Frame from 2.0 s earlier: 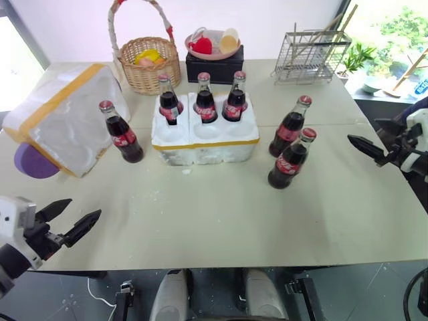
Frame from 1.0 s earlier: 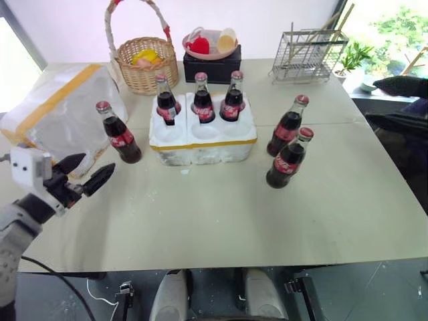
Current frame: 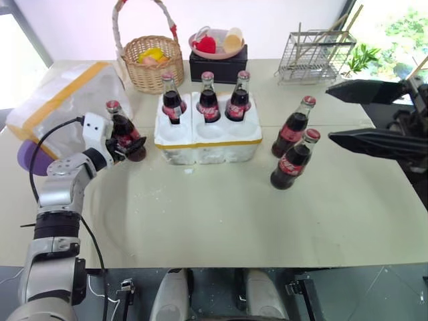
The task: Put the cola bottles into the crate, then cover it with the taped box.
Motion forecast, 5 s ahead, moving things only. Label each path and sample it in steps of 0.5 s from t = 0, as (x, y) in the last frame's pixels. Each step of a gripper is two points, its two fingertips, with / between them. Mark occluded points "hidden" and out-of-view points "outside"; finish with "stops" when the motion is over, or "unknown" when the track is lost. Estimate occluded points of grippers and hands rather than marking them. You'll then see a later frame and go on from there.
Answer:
glass cola bottle: (126, 134) (118, 128) (165, 101) (167, 110) (166, 117) (165, 124) stops
glass cola bottle: (290, 161) (290, 161) (290, 161) (290, 161) (290, 161) (290, 161) (289, 160) (265, 105) (220, 99) (192, 107) (185, 110)
left gripper: (123, 130)/(146, 138) (122, 128)/(144, 141) (167, 104)/(186, 112) (176, 115)/(190, 130) (181, 128)/(191, 150) (187, 140)/(193, 169) (185, 134)/(194, 163) (163, 129)/(176, 156) (146, 122)/(163, 146) (146, 115)/(163, 139) (149, 112)/(166, 138)
right gripper: (325, 92)/(328, 135) (317, 106)/(316, 145) (316, 112)/(308, 150) (313, 128)/(300, 157) (311, 143)/(294, 163) (310, 158)/(288, 169) (300, 154)/(279, 163) (269, 99)/(248, 114) (223, 98)/(205, 109) (212, 104)/(191, 123) (211, 106)/(187, 126)

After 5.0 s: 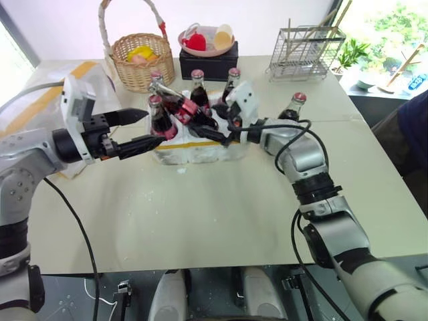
glass cola bottle: (185, 110) (187, 109) (185, 109) (184, 100) (196, 92) (200, 95) (204, 116) (203, 122) stops
glass cola bottle: (288, 129) (288, 129) (288, 129) (288, 129) (288, 129) (288, 129) (288, 129) (288, 129) (288, 129) (288, 129) (290, 93)
left gripper: (149, 112)/(166, 138) (147, 122)/(165, 145) (148, 120)/(165, 144) (148, 118)/(165, 143) (148, 111)/(165, 137) (148, 110)/(165, 136) (150, 110)/(166, 136) (162, 114)/(176, 140) (179, 119)/(191, 146) (179, 117)/(191, 144) (173, 116)/(187, 142)
right gripper: (211, 106)/(187, 126) (195, 104)/(179, 126) (199, 110)/(186, 129) (199, 108)/(185, 123) (205, 104)/(187, 113) (209, 101)/(189, 110) (220, 94)/(197, 109) (266, 103)/(243, 120) (313, 124)/(288, 133) (291, 120)/(269, 129) (287, 91)/(265, 98)

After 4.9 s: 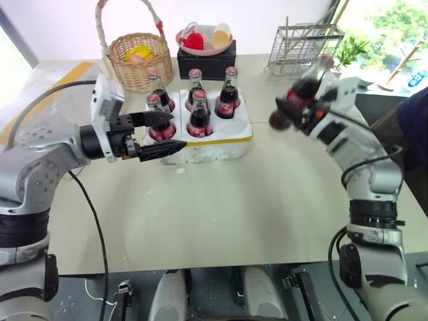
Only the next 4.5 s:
glass cola bottle: (299, 96) (254, 81) (244, 97) (234, 112) (235, 120) stops
white foam box with yellow tape: (66, 118) (66, 118) (66, 118) (66, 118) (66, 118) (66, 118) (72, 111) (62, 66) (155, 14) (193, 66)
left gripper: (174, 116)/(187, 142) (171, 116)/(185, 142) (108, 128)/(121, 144) (45, 140)/(56, 146) outside (35, 146)/(44, 160) (44, 143)/(52, 155) (34, 109)/(42, 121) (65, 31)/(72, 42) (120, 63)/(124, 73)
right gripper: (296, 93)/(275, 100) (249, 81)/(228, 90) (272, 86)/(255, 103) (295, 91)/(281, 116) (296, 92)/(287, 124) (309, 92)/(295, 124) (316, 96)/(300, 129) (319, 98)/(301, 127) (321, 103)/(302, 129) (329, 102)/(307, 125)

